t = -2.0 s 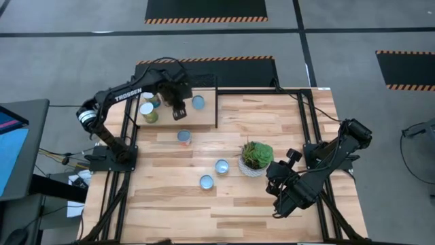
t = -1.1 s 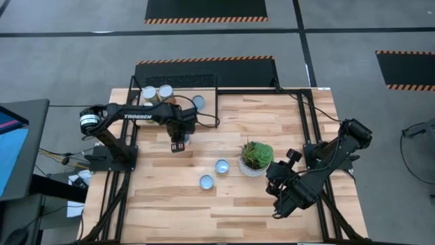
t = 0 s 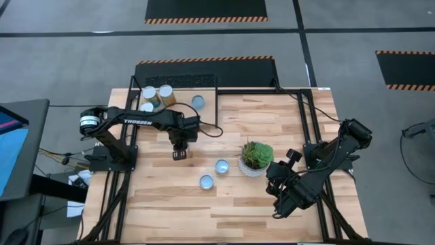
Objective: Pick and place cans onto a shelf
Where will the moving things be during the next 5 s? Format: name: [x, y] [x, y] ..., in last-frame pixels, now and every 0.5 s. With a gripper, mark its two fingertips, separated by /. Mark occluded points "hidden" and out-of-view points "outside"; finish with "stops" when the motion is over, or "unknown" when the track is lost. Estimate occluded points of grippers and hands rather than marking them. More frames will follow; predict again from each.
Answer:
robot's left gripper: [184, 147]/[184, 149] [184, 149]/[184, 151] [184, 148]/[184, 149] [184, 149]/[184, 151] [183, 149]/[183, 151] [185, 149]/[185, 149] [188, 128]/[188, 128] [184, 106]/[184, 106] [186, 106]/[186, 106] [186, 101]/[186, 101] [187, 102]/[187, 102]

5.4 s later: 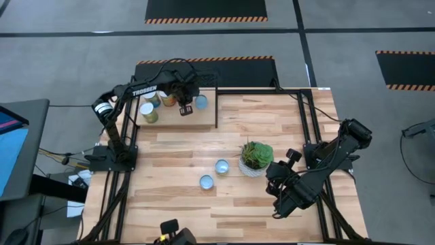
robot's left gripper: [187, 101]/[187, 102] [187, 101]/[187, 102] [187, 101]/[187, 102] [185, 99]/[186, 100] [187, 98]/[188, 102] [182, 100]/[185, 105] [188, 136]/[189, 141] [220, 145]/[219, 151] [219, 150]/[219, 156] [220, 153]/[220, 159] [219, 155]/[220, 161]
robot's right gripper: [271, 162]/[272, 161] [271, 163]/[271, 162] [271, 163]/[271, 162] [271, 163]/[271, 162] [271, 163]/[271, 162] [271, 163]/[271, 162] [270, 162]/[271, 161] [271, 171]/[272, 169] stops

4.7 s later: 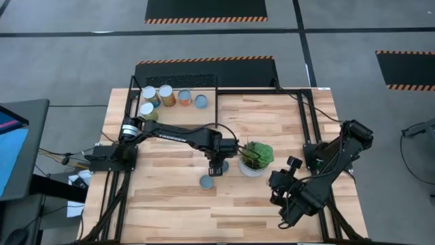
robot's left gripper: [219, 156]/[219, 162] [220, 155]/[221, 161] [219, 158]/[220, 163] [220, 161]/[220, 162] [218, 155]/[218, 155] [205, 137]/[205, 137] [186, 109]/[186, 109] [179, 105]/[179, 105] [184, 107]/[184, 107] [184, 107]/[185, 108] [183, 104]/[184, 105]

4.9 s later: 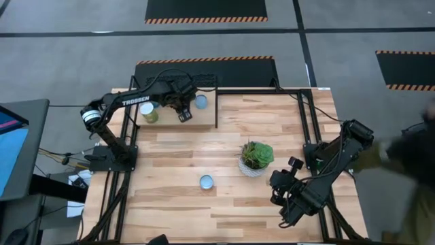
short silver-topped can: [207, 182] [207, 182] [207, 182] [207, 182] [207, 182] [207, 183] [207, 184] [207, 184] [207, 184] [207, 187] [211, 197]
robot's left gripper: [182, 103]/[183, 105] [200, 122]/[201, 123] [204, 161]/[204, 163] [210, 178]/[209, 180] [207, 174]/[207, 175] [206, 173]/[206, 175] [206, 174]/[206, 176] stops

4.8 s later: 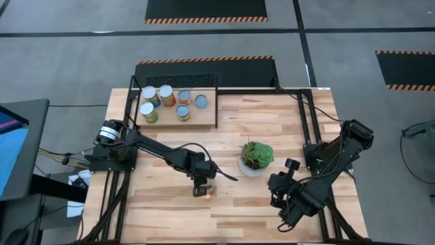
short silver-topped can: [207, 192] [218, 204] hidden hidden hidden hidden hidden [196, 164] hidden [180, 154] [179, 154]
robot's left gripper: [206, 178]/[206, 180] [206, 175]/[206, 177] [215, 195]/[215, 197] [225, 208]/[225, 208] [238, 230]/[238, 230] [221, 201]/[221, 201] [231, 199]/[231, 199] [215, 175]/[215, 175] [201, 163]/[201, 163] [179, 150]/[179, 150] [176, 144]/[176, 144]
robot's right gripper: [271, 176]/[271, 174] [271, 176]/[271, 175] [271, 176]/[271, 175] [269, 190]/[269, 188] [272, 207]/[272, 205] [274, 217]/[274, 215] [273, 217]/[273, 215] [274, 218]/[274, 217] [263, 208]/[263, 206] [228, 148]/[229, 147] [208, 125]/[208, 123]

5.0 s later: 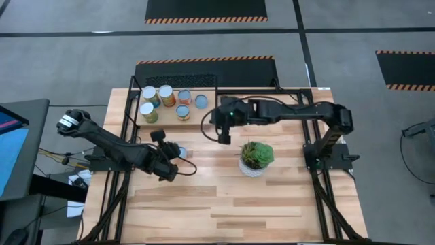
short silver-topped can: [179, 154] [180, 154] [189, 147] [190, 146] [203, 144] stops
robot's left gripper: [176, 144]/[176, 144] [174, 164]/[174, 164] [187, 154]/[187, 154] [180, 148]/[180, 148] [190, 146]/[190, 146] [168, 148]/[168, 148] [170, 153]/[170, 153] [184, 150]/[184, 150] [205, 138]/[205, 138] [208, 137]/[208, 137] [207, 140]/[207, 140]
robot's right gripper: [208, 125]/[208, 123] [220, 116]/[220, 115] [221, 114]/[221, 113] [223, 116]/[223, 115] [223, 118]/[223, 117] [208, 117]/[208, 116] [202, 132]/[202, 131] [245, 117]/[245, 116] [272, 129]/[273, 128] [274, 132]/[275, 131] [276, 134]/[276, 133]

